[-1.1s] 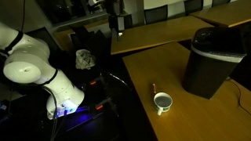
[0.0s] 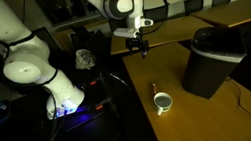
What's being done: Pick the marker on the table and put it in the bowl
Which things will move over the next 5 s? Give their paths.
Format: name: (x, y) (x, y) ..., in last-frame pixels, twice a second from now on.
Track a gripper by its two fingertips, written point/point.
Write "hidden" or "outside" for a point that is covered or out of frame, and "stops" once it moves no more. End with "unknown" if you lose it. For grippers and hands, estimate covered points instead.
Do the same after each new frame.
red marker: (155, 89) (155, 89) (155, 89) (155, 89) (155, 89) (155, 89) (155, 89) (155, 89) (157, 87) (158, 84) (160, 93)
gripper: (144, 58)/(133, 55) (148, 68)/(136, 65) (148, 67)/(136, 65) (155, 70)/(143, 70) (159, 80)/(147, 79) (159, 84)/(148, 83) (158, 88)/(149, 87) (157, 89)/(153, 89) (159, 87)/(156, 87) (159, 84)/(156, 84) (162, 93)/(159, 93)

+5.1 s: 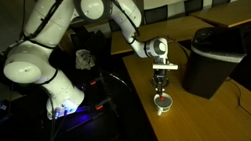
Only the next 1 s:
red marker: (161, 94) (162, 100) (164, 100)
gripper: (162, 95)/(159, 94) (163, 101)/(160, 101) (165, 100)/(162, 100)

